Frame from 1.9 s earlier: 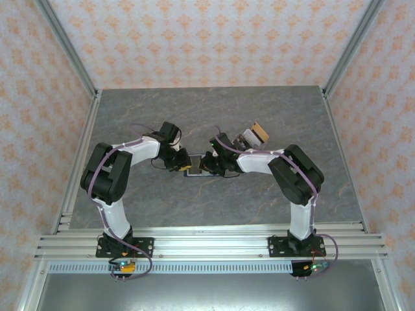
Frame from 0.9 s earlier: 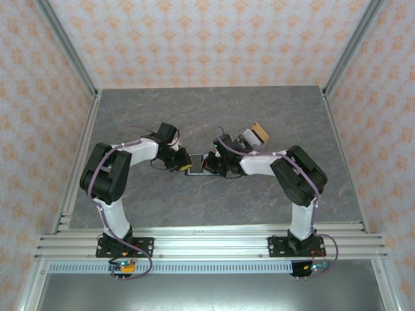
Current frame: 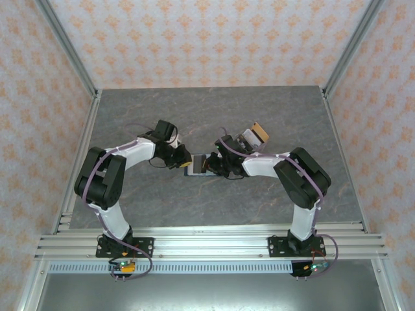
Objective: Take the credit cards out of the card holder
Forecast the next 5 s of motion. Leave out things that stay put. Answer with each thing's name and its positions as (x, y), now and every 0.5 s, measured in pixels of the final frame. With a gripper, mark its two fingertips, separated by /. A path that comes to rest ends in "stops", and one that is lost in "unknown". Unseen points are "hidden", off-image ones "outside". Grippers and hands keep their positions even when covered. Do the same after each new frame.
black credit card: (200, 164) (203, 163) (206, 161) (219, 151) (239, 129) (248, 133) (246, 142) (243, 146) stops
robot's left gripper: (189, 163)/(191, 162) (190, 167)/(192, 167) (190, 166)/(191, 166) (183, 164)/(192, 159) (151, 153)/(172, 145) (143, 152)/(165, 145) (143, 153)/(166, 146) (146, 155)/(168, 148) (158, 164)/(178, 155) (181, 165)/(196, 159) (186, 163)/(200, 158)
robot's right gripper: (205, 166)/(208, 167) (204, 166)/(207, 168) (205, 165)/(205, 165) (223, 154)/(223, 154) (250, 119)/(250, 119) (251, 134)/(251, 134) (249, 142)/(250, 141) (245, 138)/(255, 134) (236, 144)/(250, 145) (212, 162)/(225, 162) (212, 164)/(224, 165)

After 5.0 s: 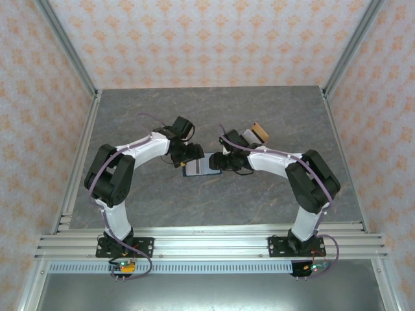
pale pink credit card: (193, 165) (194, 165) (196, 164) (197, 164) (203, 163) (208, 163) stops
robot's left gripper: (186, 163)/(200, 158) (187, 165)/(202, 160) (189, 164)/(203, 159) (192, 165)/(207, 160) (198, 161)/(209, 156) (207, 160)/(217, 155) (199, 162)/(205, 158) (200, 163)/(206, 160) (201, 164)/(206, 161) stops
robot's right gripper: (212, 164)/(224, 165) (212, 166)/(224, 167) (213, 166)/(224, 167) (213, 166)/(224, 167) (214, 166)/(225, 167) (221, 160)/(232, 161) (220, 159)/(224, 160) (216, 163)/(218, 163) stops

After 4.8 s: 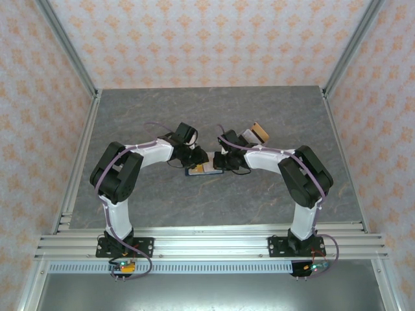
pale pink credit card: (209, 163) (206, 161) (195, 154) (207, 135) (213, 130) (216, 126) (216, 125) (227, 124) (250, 123) (251, 128) (252, 133)
robot's left gripper: (204, 164)/(207, 162) (202, 162)/(203, 162) (192, 154)/(192, 154) (205, 136)/(205, 136) (213, 132)/(213, 132) (212, 128)/(212, 128) (212, 127)/(212, 127) (207, 136)/(212, 130) (175, 148)/(190, 138) (165, 151)/(183, 141) (165, 152)/(184, 142)
robot's right gripper: (216, 165)/(218, 165) (216, 164)/(218, 165) (219, 164)/(224, 165) (215, 142)/(228, 145) (218, 125)/(224, 131) (220, 123)/(221, 124) (218, 122)/(219, 124) (220, 120)/(220, 120) (256, 120)/(256, 120) (255, 130)/(255, 130) (253, 132)/(253, 132)

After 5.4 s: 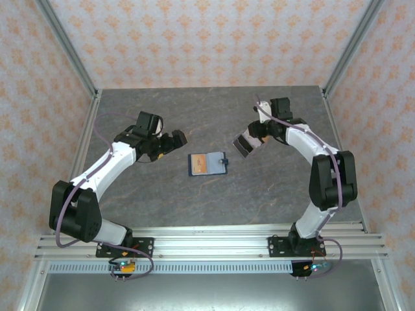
robot's left gripper: (165, 152)/(184, 142) (165, 154)/(184, 144) (170, 158)/(187, 148) (183, 162)/(195, 156) (190, 165)/(196, 161) (191, 166)/(195, 164) (192, 168)/(193, 166) (192, 167)/(193, 167) (191, 167)/(192, 166) (191, 163)/(193, 161) (194, 167)/(196, 166)
robot's right gripper: (251, 129)/(257, 127) (237, 131)/(247, 133) (205, 159)/(210, 162) (206, 165)/(208, 167) (206, 167)/(209, 168) (205, 167)/(208, 168) (205, 168)/(207, 169) (204, 168)/(206, 169) (208, 168)/(208, 168) (211, 167)/(211, 168) (208, 165)/(209, 165)

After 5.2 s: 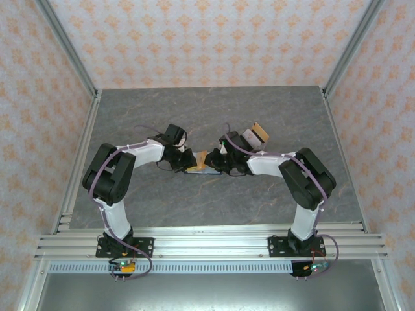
orange credit card: (202, 161) (201, 160) (219, 146) (245, 129) (261, 123) (260, 130) stops
robot's left gripper: (194, 168)/(196, 167) (194, 168)/(196, 167) (180, 159)/(190, 154) (150, 156)/(171, 148) (147, 154)/(169, 148) (150, 156)/(172, 150) (152, 158)/(173, 151) (160, 160)/(178, 153) (182, 160)/(194, 157) (187, 163)/(195, 161) (191, 163)/(196, 161)
robot's right gripper: (205, 163)/(207, 164) (203, 161)/(204, 161) (221, 150)/(221, 150) (254, 126)/(254, 126) (264, 125)/(264, 125) (262, 131)/(262, 131) (262, 130)/(266, 128) (256, 134)/(263, 135) (215, 157)/(223, 159) (212, 165)/(219, 167) (214, 165)/(220, 167)

